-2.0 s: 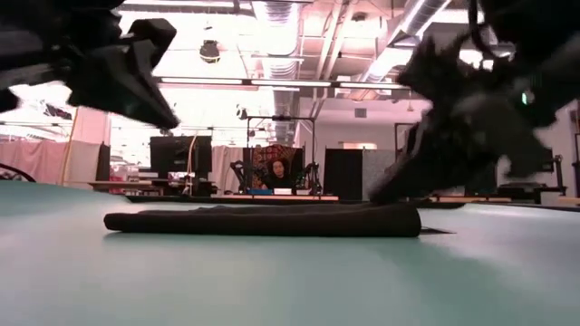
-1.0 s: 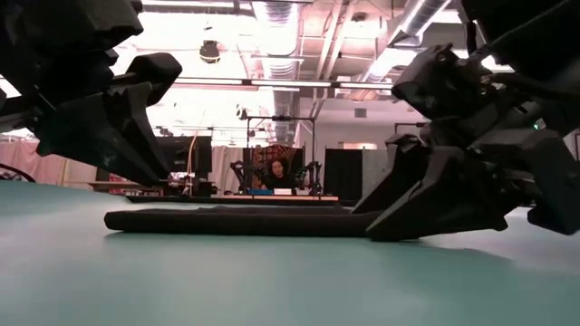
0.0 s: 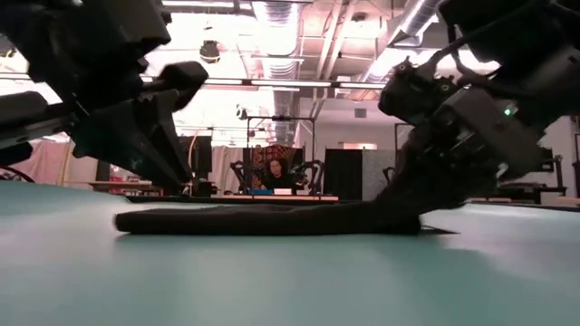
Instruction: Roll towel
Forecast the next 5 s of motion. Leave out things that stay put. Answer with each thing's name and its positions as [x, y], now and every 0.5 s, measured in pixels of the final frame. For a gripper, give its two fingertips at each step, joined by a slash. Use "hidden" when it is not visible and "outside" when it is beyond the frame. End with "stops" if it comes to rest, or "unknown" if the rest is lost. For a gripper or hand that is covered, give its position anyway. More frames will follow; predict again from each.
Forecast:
black cloth towel with tag: [275, 219] [292, 199] [296, 205] [299, 208] [302, 210] [305, 210] [308, 206] [285, 207] [279, 208] [283, 207] [286, 206]
left gripper: [180, 190]/[190, 180] [174, 201]/[186, 197] [168, 218]/[177, 212] [183, 192]/[191, 186] [203, 155]/[211, 149] [216, 156]/[224, 150] [217, 213]/[228, 208] [159, 219]/[174, 212] [163, 221]/[177, 213] [175, 200]/[189, 190] [187, 179]/[202, 167]
right gripper: [370, 213]/[365, 207] [362, 178]/[368, 175] [363, 203]/[369, 199] [369, 208]/[375, 203] [376, 208]/[383, 203] [377, 201]/[384, 196] [367, 181]/[378, 178] [371, 189]/[382, 186] [362, 194]/[372, 190] [363, 199]/[373, 195] [364, 204]/[373, 201]

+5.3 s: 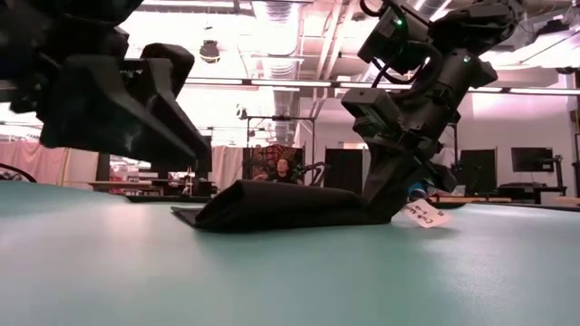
black cloth towel with tag: [288, 206] [290, 207] [291, 208] [296, 204] [304, 206] [308, 209] [310, 206] [313, 206] [311, 209] [301, 209] [286, 208]
left gripper: [194, 167]/[209, 153] [209, 183]/[222, 171] [224, 199]/[234, 188] [223, 174]/[230, 167] [218, 190]/[225, 184] [213, 212]/[220, 206] [210, 212]/[217, 206] [210, 212]/[217, 206] [210, 212]/[217, 206] [194, 212]/[202, 206] [180, 209]/[189, 203]
right gripper: [364, 207]/[373, 204] [365, 207]/[374, 204] [365, 207]/[374, 204] [375, 207]/[384, 202] [379, 207]/[388, 203] [377, 196]/[387, 192] [378, 186]/[386, 183] [376, 173]/[374, 168] [367, 193]/[362, 187] [353, 177]/[348, 173] [341, 174]/[337, 169]

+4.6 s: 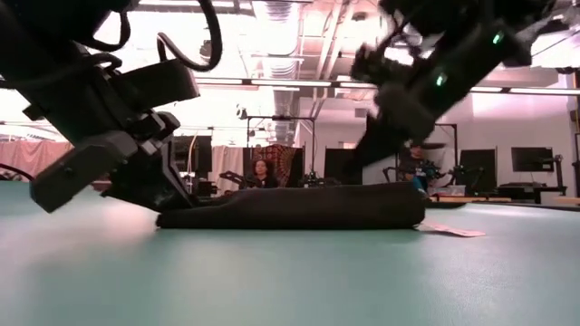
black cloth towel with tag: [299, 208] [283, 208] [267, 207] [253, 207] [250, 207] [246, 210] [233, 206] [223, 202] [226, 207] [230, 213] [230, 213]
left gripper: [190, 212]/[198, 206] [178, 209]/[187, 203] [165, 205]/[175, 200] [154, 203]/[164, 199] [151, 207]/[161, 201] [151, 207]/[160, 202] [139, 178]/[147, 173] [125, 152]/[131, 147] [113, 162]/[120, 156] [101, 172]/[110, 166] [123, 150]/[130, 144]
right gripper: [350, 172]/[345, 168] [339, 174]/[335, 169] [328, 177]/[325, 171] [318, 173]/[314, 167] [308, 147]/[305, 142] [307, 192]/[303, 187] [310, 206]/[307, 201] [314, 206]/[311, 202] stops

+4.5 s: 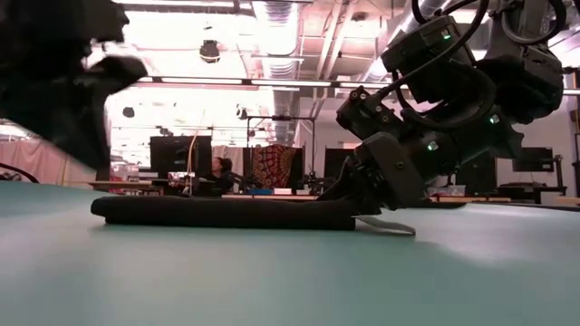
left gripper: [101, 172]/[110, 166] [123, 150]/[130, 144] [145, 128]/[150, 123] [155, 117]/[160, 112] [153, 130]/[159, 124] [121, 173]/[150, 169] [130, 223]/[154, 205] [127, 223]/[137, 211] [128, 222]/[135, 213] [128, 222]/[135, 213] [112, 222]/[122, 211]
right gripper: [316, 206]/[314, 201] [316, 206]/[314, 201] [316, 206]/[314, 201] [316, 206]/[314, 201] [316, 206]/[314, 201] [316, 206]/[314, 201] [316, 206]/[314, 201] [318, 205]/[315, 200] [320, 159]/[315, 152] [316, 204]/[308, 187] [322, 193]/[320, 180]

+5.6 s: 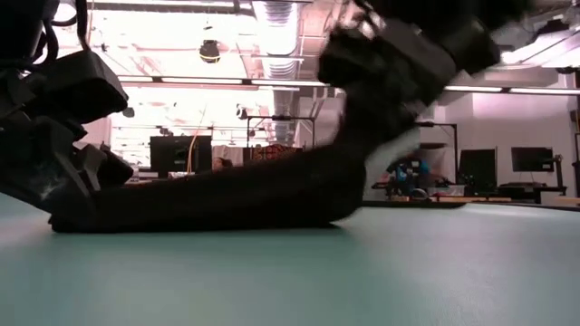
black cloth towel with tag: [221, 197] [207, 202] [203, 208] [210, 207] [208, 203] [203, 202] [203, 202] [211, 208] [219, 209] [226, 202] [231, 200]
left gripper: [89, 223]/[102, 209] [90, 213]/[102, 202] [101, 203]/[110, 194] [116, 197]/[123, 190] [143, 169]/[150, 163] [123, 158]/[129, 153] [123, 143]/[126, 156] [132, 179]/[138, 181] [136, 203]/[145, 198] [135, 209]/[143, 203] [134, 213]/[142, 207]
right gripper: [333, 156]/[340, 153] [297, 185]/[306, 182] [291, 208]/[301, 204] [290, 208]/[300, 205] [290, 208]/[300, 205] [290, 208]/[300, 205] [290, 208]/[300, 205] [290, 208]/[300, 205] [292, 198]/[301, 195] [297, 173]/[305, 170] [300, 150]/[304, 147]

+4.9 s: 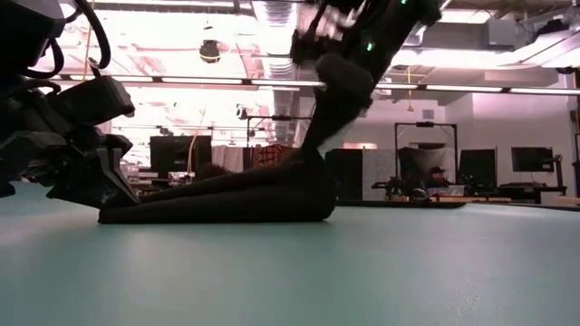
black cloth towel with tag: [232, 197] [227, 209] [227, 209] [219, 210] [211, 210] [205, 211] [205, 211] [208, 212] [214, 211] stops
left gripper: [133, 213]/[141, 206] [137, 214]/[146, 208] [137, 214]/[146, 208] [134, 204]/[150, 195] [130, 195]/[154, 181] [128, 195]/[158, 175] [128, 224]/[158, 194] [128, 221]/[143, 204] [124, 219]/[132, 210] stops
right gripper: [302, 153]/[308, 150] [293, 139]/[289, 135] [302, 183]/[298, 178] [295, 193]/[291, 189] [288, 204]/[285, 199] [283, 212]/[279, 207] [283, 212]/[279, 207] [283, 202]/[279, 197] [286, 169]/[281, 161] [298, 196]/[287, 180] [310, 223]/[294, 198]

